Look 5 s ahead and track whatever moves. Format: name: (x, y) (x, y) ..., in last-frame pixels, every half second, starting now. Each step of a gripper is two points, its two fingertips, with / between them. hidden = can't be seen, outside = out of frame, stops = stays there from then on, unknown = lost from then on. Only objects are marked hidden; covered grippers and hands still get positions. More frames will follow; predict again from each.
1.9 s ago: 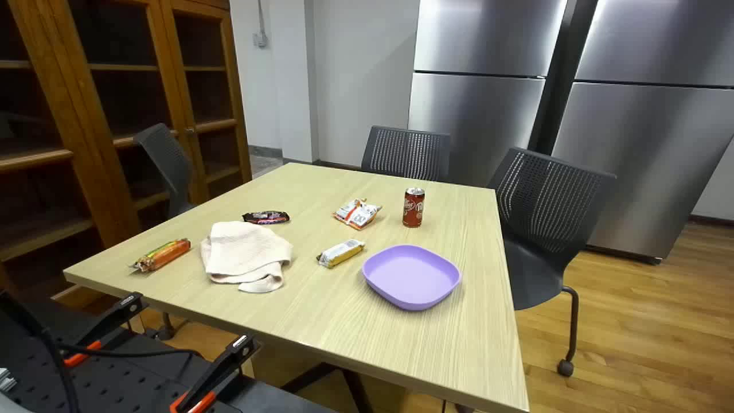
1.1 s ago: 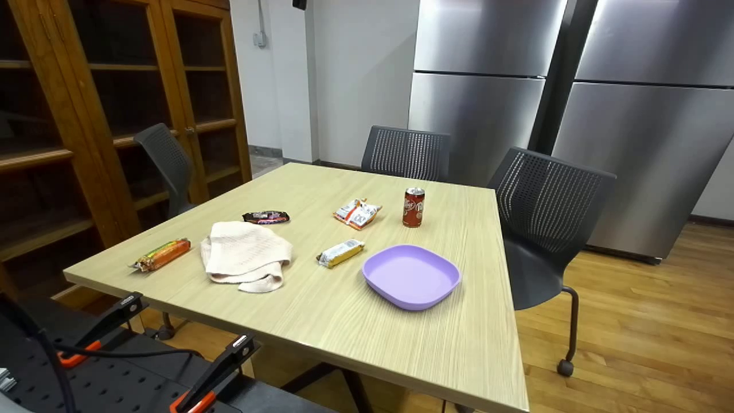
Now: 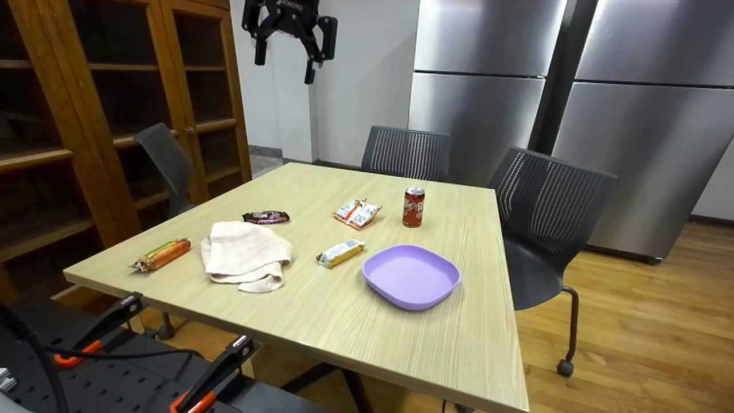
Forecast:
gripper: (310, 83)/(263, 66) (297, 97)/(260, 81) (289, 107)/(259, 91) (289, 124)/(266, 108) (286, 143)/(269, 126) (276, 155)/(262, 138) (273, 168)/(262, 151) (273, 180)/(263, 163) (276, 191)/(267, 175) stops

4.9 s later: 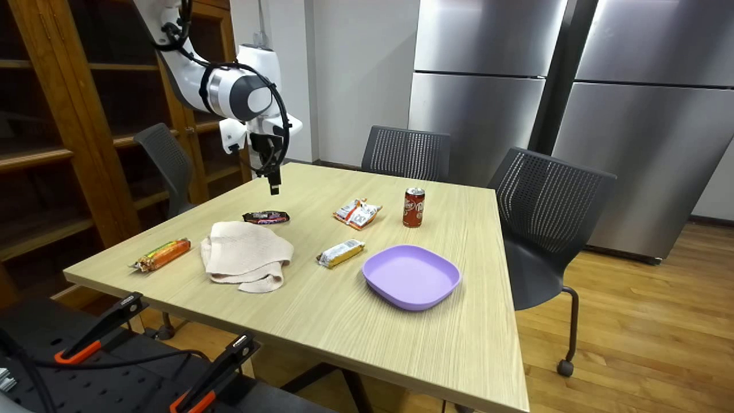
dark-wrapped candy bar: (266, 217) (266, 217) (266, 217) (266, 217) (266, 217) (266, 217) (265, 215) (267, 213) (273, 206) (289, 203) (313, 207)
gripper: (276, 194)/(268, 178) (273, 206)/(265, 191) (272, 215)/(265, 199) (274, 220)/(266, 204) (275, 222)/(268, 206) (275, 222)/(269, 209) (275, 218)/(273, 214) (275, 217)/(274, 214) (282, 208)/(281, 205) (295, 205)/(294, 202) (324, 210)/(322, 207)

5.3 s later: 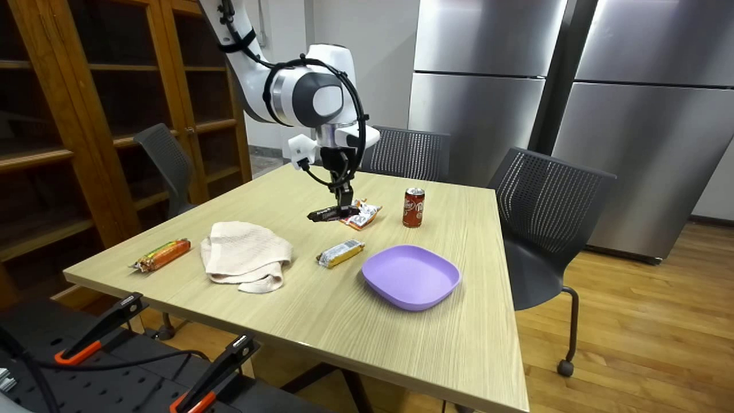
dark-wrapped candy bar: (334, 213) (359, 225) (377, 234) (392, 245) (404, 255) (412, 261) (418, 267) (425, 269) (424, 278) stops
gripper: (344, 217)/(342, 214) (371, 230)/(368, 227) (389, 238)/(386, 234) (404, 250)/(401, 247) (418, 262)/(415, 258) (425, 267)/(422, 263) (430, 273)/(427, 270) (437, 274)/(434, 272) (435, 284)/(431, 281) (437, 286)/(430, 282) (447, 272)/(425, 261)

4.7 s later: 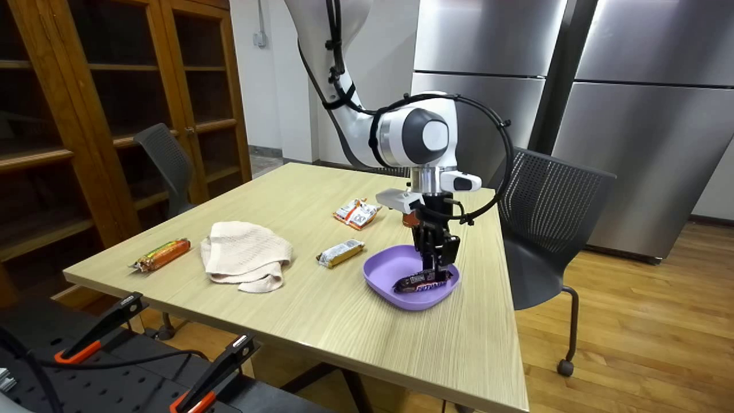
yellow and white snack bar: (341, 254) (341, 254) (341, 254) (341, 254) (341, 254) (341, 254) (340, 254) (340, 252) (344, 248) (362, 245) (380, 243)
gripper: (440, 283)/(429, 277) (447, 263)/(421, 252) (423, 249)/(400, 237) (391, 246)/(371, 232) (373, 242)/(353, 228) (358, 245)/(336, 232) (354, 258)/(330, 244) (348, 259)/(334, 251) (352, 253)/(341, 247) (373, 243)/(362, 237) (389, 250)/(378, 244)

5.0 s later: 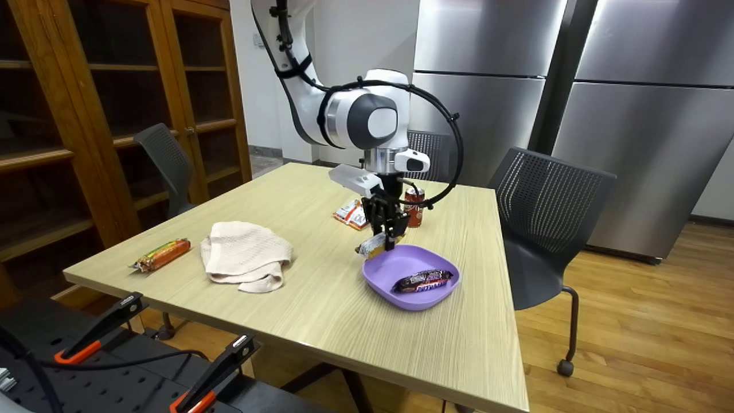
yellow and white snack bar: (380, 243) (391, 254) (399, 264) (404, 272) (409, 275) stops
gripper: (389, 250)/(378, 244) (402, 262)/(390, 255) (408, 274)/(396, 266) (414, 282)/(403, 273) (420, 284)/(408, 276) (424, 283)/(406, 270) (429, 276)/(404, 259) (420, 258)/(396, 243) (389, 235)/(366, 222) (350, 216)/(328, 205) (314, 202)/(291, 192)

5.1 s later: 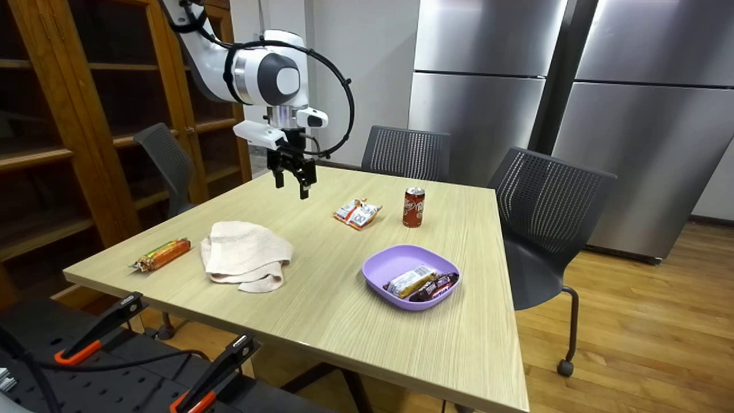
gripper: (305, 199)/(281, 189) (271, 186)/(244, 178) (239, 183)/(208, 178) (212, 198)/(180, 195) (204, 204)/(170, 201) (205, 205)/(171, 202) (205, 205)/(171, 202) (206, 208)/(172, 205) (200, 215)/(165, 212) (191, 226)/(158, 222) (183, 237)/(152, 231)

